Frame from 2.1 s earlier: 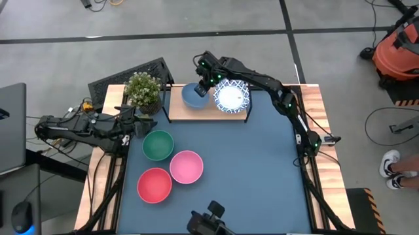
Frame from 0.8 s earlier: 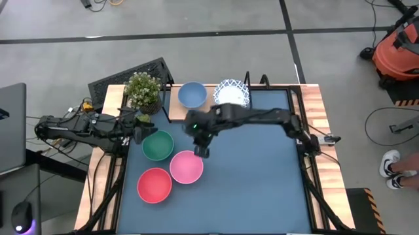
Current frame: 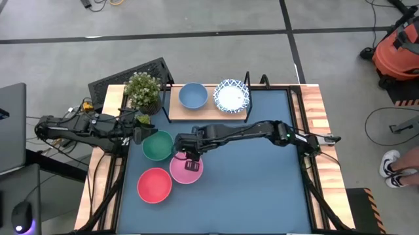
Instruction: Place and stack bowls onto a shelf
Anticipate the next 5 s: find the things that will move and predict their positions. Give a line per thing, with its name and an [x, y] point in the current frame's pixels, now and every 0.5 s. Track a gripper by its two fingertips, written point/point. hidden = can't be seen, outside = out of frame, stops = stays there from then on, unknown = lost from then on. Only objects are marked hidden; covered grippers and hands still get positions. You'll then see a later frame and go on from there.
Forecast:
pink bowl: [187, 167] [187, 165] [185, 165] [186, 158] [190, 148] [192, 130] [193, 107] [194, 89] stops
robot's left gripper: [155, 127]/[158, 130] [155, 127]/[157, 131] [155, 127]/[157, 131] [155, 127]/[157, 131] [155, 127]/[157, 131] [154, 125]/[157, 130] [153, 123]/[157, 127] [152, 119]/[156, 121] stops
robot's right gripper: [188, 154]/[189, 150] [188, 154]/[189, 150] [187, 151]/[188, 147] [190, 154]/[191, 150] [196, 145]/[196, 145] [198, 95]/[199, 95] [200, 78]/[200, 78] [203, 82]/[203, 82] [202, 82]/[203, 82] [200, 80]/[203, 78] [195, 74]/[200, 70]

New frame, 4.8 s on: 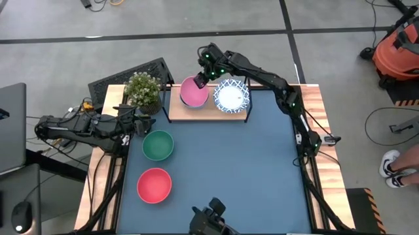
robot's left gripper: [151, 118]/[156, 120] [151, 118]/[156, 120] [151, 117]/[155, 119] [150, 116]/[155, 118] [149, 115]/[154, 117] [149, 115]/[154, 116] [148, 114]/[153, 115] [149, 116]/[154, 118] [151, 136]/[157, 140] [150, 149]/[154, 152] [141, 157]/[146, 160]
robot's right gripper: [197, 80]/[202, 76] [197, 73]/[198, 72] [197, 77]/[198, 76] [200, 82]/[200, 82] [203, 77]/[203, 77] [202, 82]/[202, 82] [204, 86]/[204, 86] [202, 84]/[202, 83] [194, 95]/[194, 93] [179, 136]/[177, 131] [167, 155]/[163, 148]

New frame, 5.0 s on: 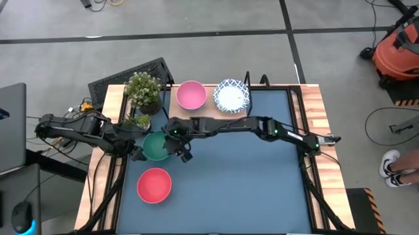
green bowl: [158, 146] [158, 146] [160, 146] [164, 138] [178, 113] [194, 83] [191, 89] [192, 91] stops
robot's left gripper: [141, 157]/[146, 160] [141, 155]/[145, 159] [141, 153]/[146, 157] [141, 154]/[146, 157] [142, 152]/[147, 156] [143, 148]/[149, 151] [144, 145]/[150, 148] stops
robot's right gripper: [167, 155]/[163, 148] [170, 157]/[166, 151] [172, 154]/[168, 149] [176, 150]/[175, 149] [183, 137]/[183, 137] [197, 99]/[197, 99] [197, 103]/[197, 102] [199, 104]/[198, 103] [197, 105]/[195, 101] [194, 103]/[191, 94] [190, 97]/[190, 96]

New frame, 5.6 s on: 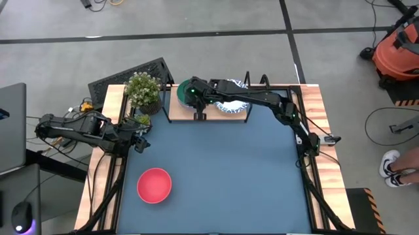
red bowl: [155, 185] [155, 185] [155, 185] [155, 185] [155, 185] [157, 178] [160, 166] [175, 123] [191, 80] [192, 81] [192, 86]
robot's right gripper: [192, 104]/[192, 103] [177, 129]/[177, 127] [172, 165]/[169, 161] [171, 191]/[163, 185] [172, 192]/[165, 187] [174, 185]/[169, 182] [172, 178]/[171, 178] [184, 154]/[184, 154] [193, 100]/[193, 99] [197, 97]/[196, 96] [198, 101]/[198, 101]

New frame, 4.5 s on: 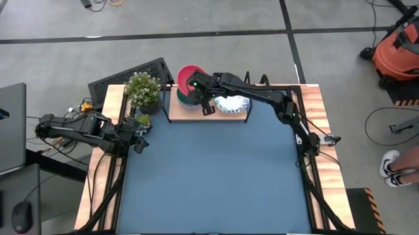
red bowl: [192, 81] [192, 86] [191, 89] stops
robot's left gripper: [143, 141]/[149, 145] [143, 141]/[149, 145] [143, 141]/[149, 145] [143, 141]/[149, 145] [143, 139]/[149, 143] [157, 129]/[161, 133] [146, 106]/[146, 116] [112, 103]/[108, 113] [137, 121]/[134, 129] [160, 139]/[158, 147] [164, 138]/[162, 146]
robot's right gripper: [197, 97]/[196, 96] [198, 101]/[198, 101] [198, 102]/[197, 101] [197, 100]/[196, 96] [196, 100]/[194, 91] [194, 83]/[195, 76] [253, 72]/[254, 63] [267, 85]/[267, 78] [268, 109]/[267, 104] [268, 118]/[268, 113] [266, 119]/[266, 114]

